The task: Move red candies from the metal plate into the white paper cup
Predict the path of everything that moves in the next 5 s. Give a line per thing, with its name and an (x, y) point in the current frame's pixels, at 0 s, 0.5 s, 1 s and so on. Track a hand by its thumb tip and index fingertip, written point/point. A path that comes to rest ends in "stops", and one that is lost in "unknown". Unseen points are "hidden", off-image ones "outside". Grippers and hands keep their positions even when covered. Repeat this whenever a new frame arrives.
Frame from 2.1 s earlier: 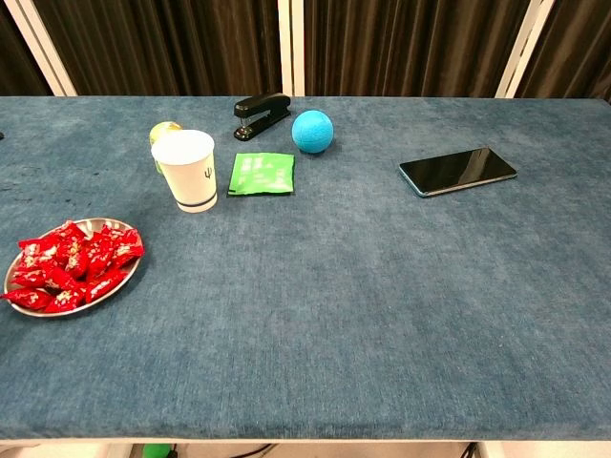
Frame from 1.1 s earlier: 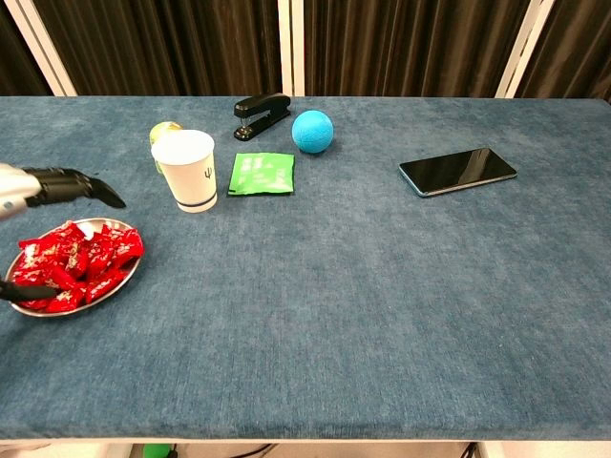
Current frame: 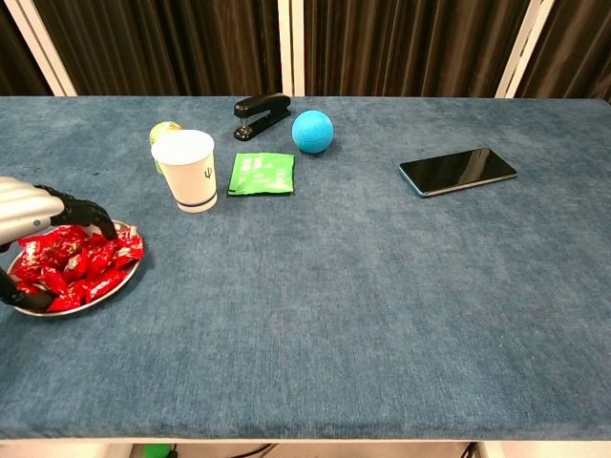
red wrapped candy: (76, 262) (78, 261) (82, 262) (86, 261) (85, 254) (81, 217) (118, 163) (181, 107) (211, 99) (209, 119) (198, 126)
red wrapped candy: (67, 241) (61, 245) (59, 250) (56, 254) (52, 253) (57, 227) (99, 180) (161, 127) (193, 120) (192, 138) (182, 144)
red wrapped candy: (32, 255) (26, 256) (23, 261) (21, 267) (17, 270) (15, 266) stops
white and black robot hand: (52, 302)/(113, 239) (62, 289)/(102, 249) (78, 279)/(97, 254) (86, 274)/(94, 256) (90, 266)/(90, 253) (86, 230)/(86, 217) (122, 176)/(121, 162) (186, 120)/(183, 105) (216, 112)/(213, 97) (215, 130)/(209, 116) (203, 137)/(198, 123)

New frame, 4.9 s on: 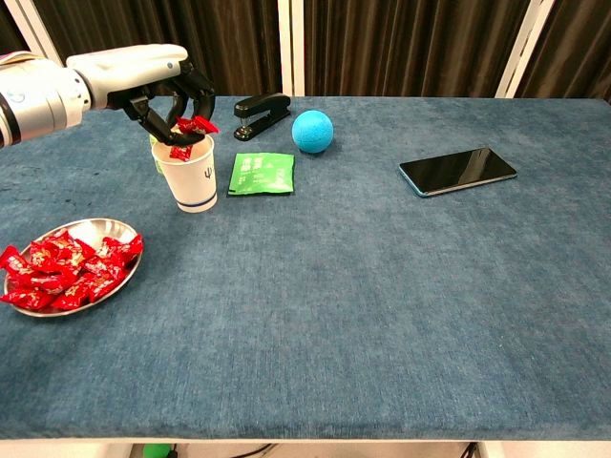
red wrapped candy: (200, 125) (194, 128) (185, 128) (182, 126) hidden hidden hidden hidden hidden hidden hidden
red wrapped candy: (183, 143) (179, 145) (188, 160) hidden hidden hidden hidden hidden hidden hidden hidden
red wrapped candy: (53, 281) (53, 281) (53, 281) (53, 281) (53, 281) (53, 281) (53, 281) (53, 281) (54, 281) (52, 264) (38, 179)
white and black robot hand: (204, 136)/(199, 122) (199, 139)/(194, 125) (189, 139)/(188, 125) (185, 136)/(189, 125) (184, 134)/(199, 118) (96, 147)/(117, 118) (8, 230)/(35, 189) (27, 283)/(64, 248) (44, 293)/(70, 269) (45, 270)/(59, 254) (27, 185)/(43, 165)

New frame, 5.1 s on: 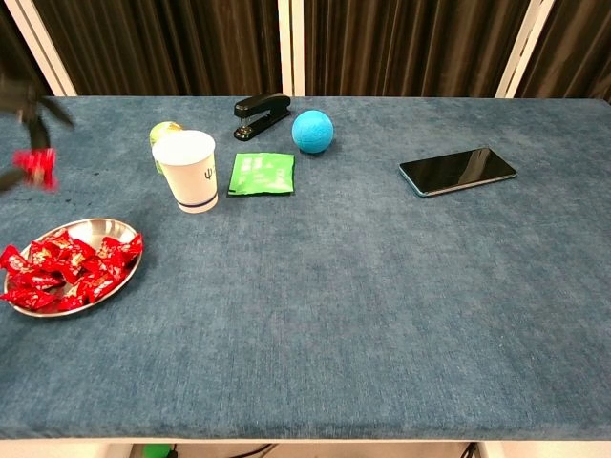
red wrapped candy: (36, 168) (149, 116) (178, 131) (188, 160) stops
red wrapped candy: (103, 265) (103, 265) (103, 265) (103, 265) (103, 265) (105, 265) (108, 265) (102, 215) (92, 121) (166, 116) (185, 158)
white and black robot hand: (25, 174)/(41, 153) (142, 119)/(152, 102) (167, 127)/(177, 111) (132, 151)/(164, 118) (86, 252)/(125, 220) (104, 272)/(133, 250) (108, 271)/(122, 260) (105, 218)/(108, 211) (93, 122)/(94, 114) (167, 118)/(168, 112) (166, 130)/(190, 92)

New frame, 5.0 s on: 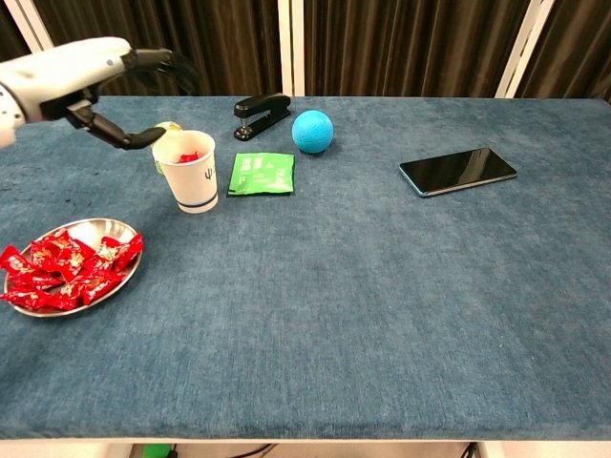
red wrapped candy: (15, 263) (15, 263) (15, 263) (15, 263) (15, 263) (18, 263) (20, 265) (15, 214) (79, 142) (147, 124) (174, 145)
white and black robot hand: (165, 131)/(191, 91) (28, 194)/(60, 161) (0, 248)/(14, 214) (0, 267)/(34, 235) (0, 275)/(36, 245) (5, 272)/(29, 252) (8, 270)/(20, 257) (4, 212)/(7, 203) (67, 140)/(72, 129) (139, 124)/(143, 113) (157, 129)/(172, 101)

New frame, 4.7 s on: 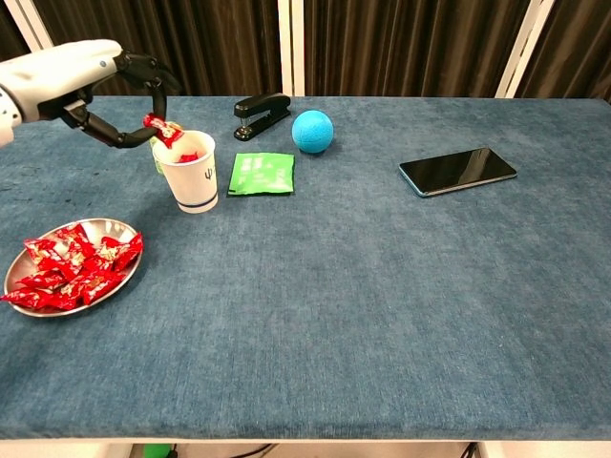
red wrapped candy: (163, 130) (181, 155) stops
red wrapped candy: (42, 281) (42, 281) (42, 281) (42, 281) (43, 280) (43, 281) (42, 280) (38, 267) (51, 165) (116, 142) (179, 147)
white and black robot hand: (157, 130)/(159, 119) (157, 129)/(180, 89) (45, 198)/(78, 162) (43, 267)/(75, 237) (34, 277)/(60, 254) (27, 286)/(45, 270) (30, 285)/(35, 277) (23, 273)/(26, 266) (33, 169)/(36, 160) (103, 143)/(105, 136) (168, 146)/(169, 140)

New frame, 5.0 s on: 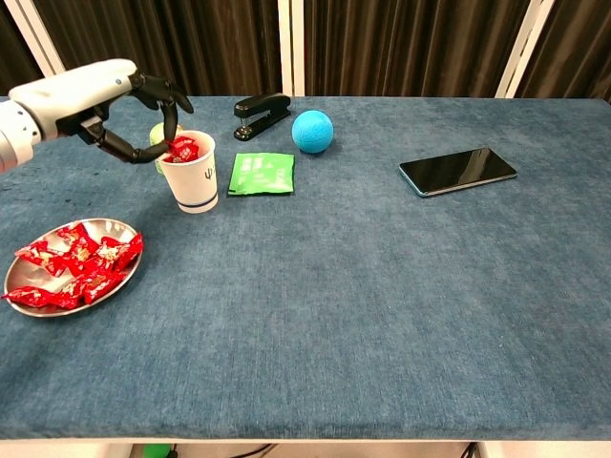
red wrapped candy: (79, 256) (79, 256) (79, 256) (79, 256) (79, 256) (81, 256) (79, 258) (76, 257) (64, 202) (125, 163) (176, 132)
white and black robot hand: (168, 146)/(169, 140) (107, 179)/(125, 162) (68, 220)/(97, 194) (65, 260)/(93, 233) (67, 266)/(101, 231) (65, 267)/(101, 238) (67, 271)/(96, 247) (71, 269)/(87, 254) (57, 212)/(75, 198) (121, 172)/(136, 159) (174, 140)/(185, 129)

